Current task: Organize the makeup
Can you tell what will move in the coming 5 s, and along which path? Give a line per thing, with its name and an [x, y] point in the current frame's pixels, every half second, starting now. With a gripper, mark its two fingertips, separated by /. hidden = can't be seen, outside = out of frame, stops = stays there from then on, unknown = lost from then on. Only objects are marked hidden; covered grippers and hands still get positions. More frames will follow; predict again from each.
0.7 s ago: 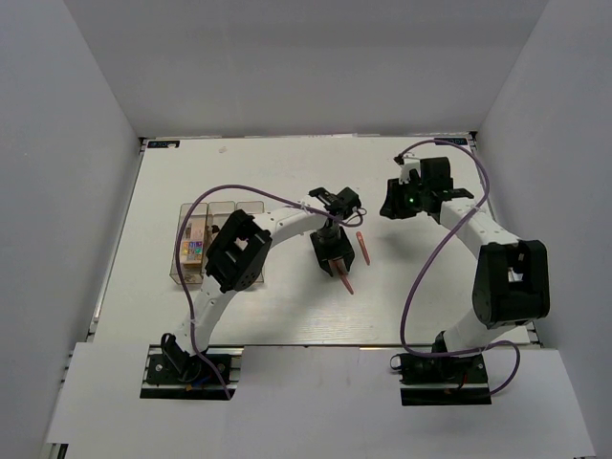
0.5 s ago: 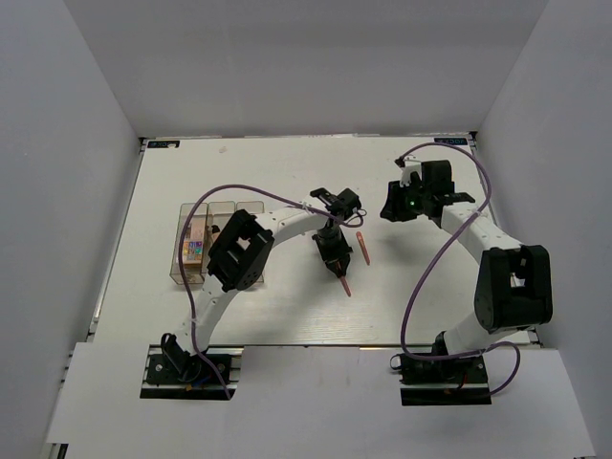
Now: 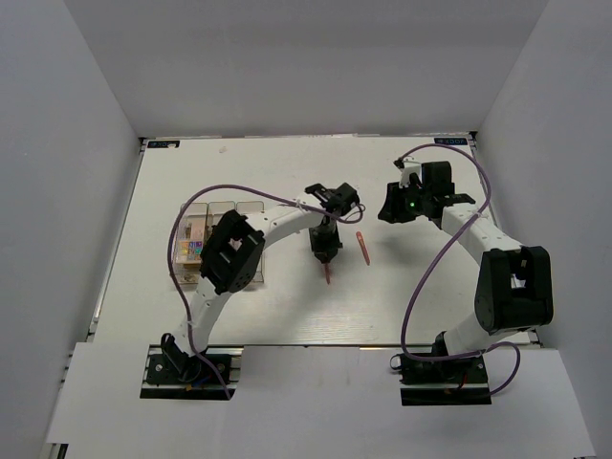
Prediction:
pink makeup brush: [326, 267] [275, 238] [239, 233] [241, 243] stops
pink makeup pencil: [363, 248] [363, 248] [363, 248] [363, 248] [364, 247] [306, 219] [261, 227] [251, 233] stops
robot's left gripper: [323, 260]/[326, 260] [262, 210]/[265, 209] [233, 223]/[244, 222] [238, 220]/[261, 218] [248, 191]/[272, 190] [243, 185]/[267, 187] [238, 192]/[263, 193] [237, 191]/[261, 192] [235, 196]/[259, 197] [239, 203]/[263, 204] [258, 208]/[283, 206]
robot's right gripper: [379, 216]/[386, 214] [367, 226]/[374, 223] [356, 240]/[366, 233] [361, 246]/[371, 240] [363, 246]/[365, 245] [305, 220]/[305, 219] [256, 228]/[257, 227] [248, 215]/[250, 215] [248, 222]/[255, 221] [281, 183]/[302, 170] [361, 208]/[388, 197]

